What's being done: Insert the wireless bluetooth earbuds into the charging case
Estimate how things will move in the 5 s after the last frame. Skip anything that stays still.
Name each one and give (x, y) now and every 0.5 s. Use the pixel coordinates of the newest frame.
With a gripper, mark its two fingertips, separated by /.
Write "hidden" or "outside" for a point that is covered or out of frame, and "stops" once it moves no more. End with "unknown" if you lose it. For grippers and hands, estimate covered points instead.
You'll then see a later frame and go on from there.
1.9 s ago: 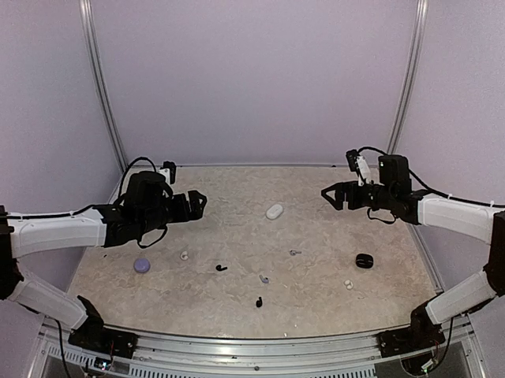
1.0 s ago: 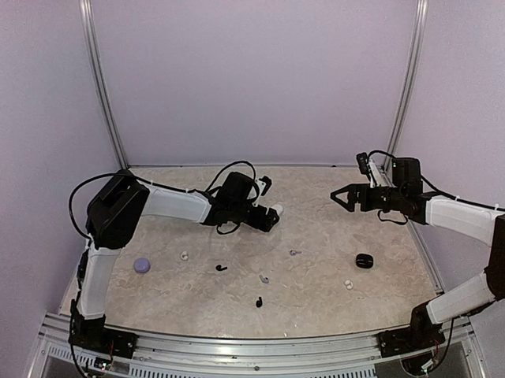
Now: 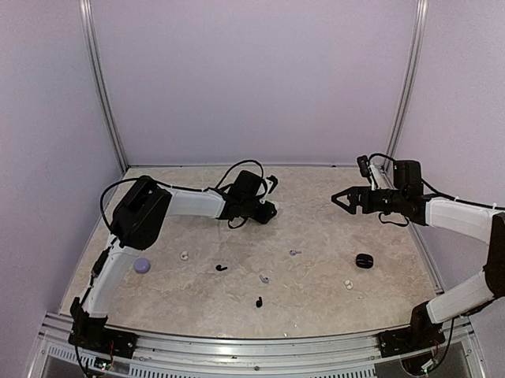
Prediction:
white earbud charging case: (271, 209) (271, 220) (271, 231) (271, 242) (276, 247) (282, 252) (286, 255) (286, 244) (287, 214) (284, 205) (278, 221)
robot's left gripper: (266, 210)/(275, 215) (251, 225)/(259, 229) (257, 218)/(261, 221) (265, 246)/(264, 247) (274, 259)/(270, 260) (278, 259)/(275, 259) (280, 262)/(279, 261) (278, 253)/(276, 250) (242, 202)/(238, 214) (245, 191)/(244, 206) (256, 198)/(255, 216)
robot's right gripper: (333, 198)/(349, 197) (332, 201)/(346, 195) (321, 222)/(330, 197) (302, 265)/(302, 231) (287, 272)/(286, 242) (282, 268)/(281, 248) (282, 264)/(282, 252) (283, 257)/(284, 245) (289, 209)/(292, 199) (293, 193)/(295, 181) (274, 233)/(275, 219)

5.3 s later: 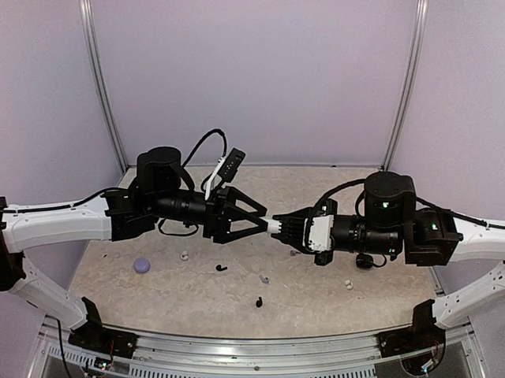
white earbud charging case: (278, 226) (272, 229) (268, 221) (260, 207) (251, 209) (246, 212) (252, 221) (254, 224) (255, 226) (258, 222) (260, 220)
robot's left gripper: (265, 212)/(266, 227) (275, 231)/(273, 240) (276, 229)/(274, 235) (259, 201)/(260, 213) (244, 190)/(252, 212) (245, 204)/(253, 227) (251, 209)/(258, 232) (252, 211)/(259, 234) (254, 214)/(261, 237) (243, 211)/(255, 245) (249, 211)/(261, 246)
robot's right gripper: (273, 234)/(275, 220) (273, 237)/(274, 223) (273, 238)/(274, 223) (289, 237)/(302, 192) (292, 209)/(296, 189) (281, 215)/(276, 205) (273, 218)/(267, 213) (268, 220)/(264, 216) (262, 227)/(258, 224) (267, 220)/(264, 216) (266, 221)/(263, 216)

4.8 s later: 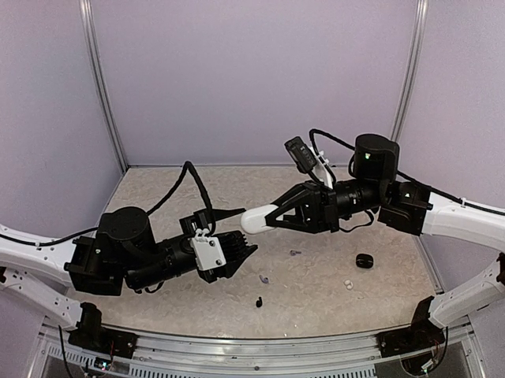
white earbud charging case: (261, 219) (259, 222) (275, 200) (317, 164) (330, 156) (330, 157) (330, 158) (327, 160) (323, 166) (315, 178) (303, 196)
robot's left gripper: (244, 211)/(256, 247) (249, 209)/(261, 244) (227, 196)/(243, 232) (305, 257)/(309, 283) (339, 283)/(343, 302) (346, 280)/(352, 296) (347, 278)/(351, 287) (311, 277)/(314, 282) (229, 255)/(233, 258) (199, 251)/(214, 255) (189, 206)/(217, 216)
robot's right gripper: (267, 220)/(264, 216) (264, 223)/(262, 219) (276, 202)/(275, 199) (327, 155)/(329, 154) (334, 156)/(335, 155) (334, 156)/(336, 155) (333, 157)/(335, 156) (332, 158)/(333, 157) (325, 166)/(327, 164) (323, 174)/(325, 173) (317, 192)/(317, 190)

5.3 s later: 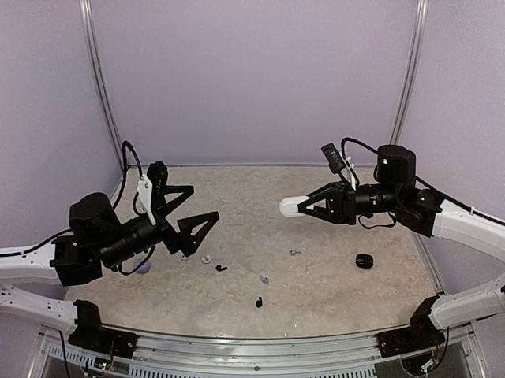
white earbud charging case: (296, 206) (283, 219) (271, 233) (266, 235) (261, 232) (260, 229) (261, 229) (262, 229) (264, 229) stops
robot's left gripper: (192, 189)/(217, 214) (254, 228)/(270, 265) (260, 229)/(271, 255) (257, 228)/(265, 247) (254, 224)/(262, 243) (254, 222)/(262, 241) (255, 222)/(263, 241) (254, 219)/(266, 246) (245, 214)/(257, 243) (249, 212)/(259, 234) (247, 208)/(257, 230)
robot's right gripper: (299, 208)/(299, 205) (278, 229)/(278, 226) (270, 240)/(270, 236) (270, 242)/(270, 235) (270, 240)/(268, 236) (268, 238)/(267, 235) (266, 237)/(264, 233) (264, 237)/(263, 233) (273, 235)/(272, 228) stops

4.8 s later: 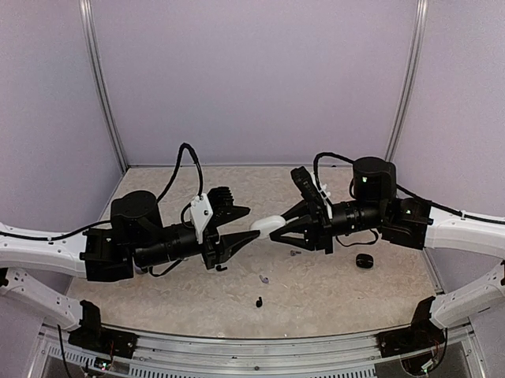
robot's left gripper: (248, 210)/(258, 231) (239, 198)/(251, 218) (232, 191)/(244, 215) (255, 219)/(262, 246) (262, 235)/(265, 249) (259, 228)/(261, 240) (259, 227)/(261, 239) (259, 227)/(261, 239) (260, 227)/(262, 239) (256, 216)/(261, 239) (254, 213)/(260, 235)
robot's right gripper: (271, 237)/(271, 229) (271, 243)/(270, 235) (271, 244)/(270, 236) (271, 246)/(270, 238) (272, 247)/(270, 238) (271, 248)/(269, 233) (271, 247)/(268, 230) (270, 240)/(268, 231) stops

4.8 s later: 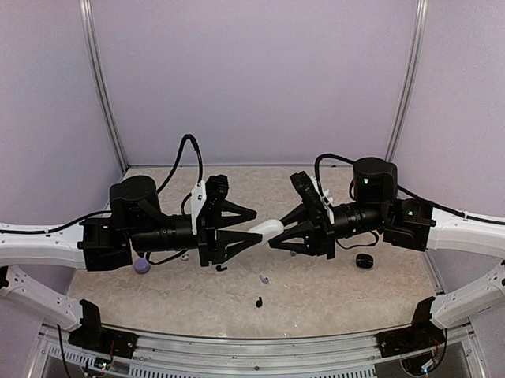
white earbud charging case: (265, 232) (264, 231) (265, 227) (270, 220) (276, 214) (276, 215) (276, 217) (277, 217) (278, 218) stops
white earbud: (185, 256) (185, 256) (185, 256) (185, 256) (185, 256) (185, 256) (185, 256) (185, 256) (186, 256) (190, 249) (202, 222)
robot's left gripper: (255, 214)/(260, 236) (247, 205)/(254, 225) (244, 201)/(252, 223) (203, 191)/(215, 203) (159, 233)/(168, 229) (167, 248)/(174, 245) (169, 244)/(179, 242) (174, 254)/(182, 253) (177, 255)/(184, 255) (184, 253)/(188, 252) (191, 230)/(192, 230)
robot's right gripper: (270, 243)/(269, 234) (271, 245)/(269, 236) (271, 244)/(270, 235) (278, 230)/(278, 223) (282, 227)/(282, 220) (283, 227)/(282, 220) (283, 229)/(283, 223) stops

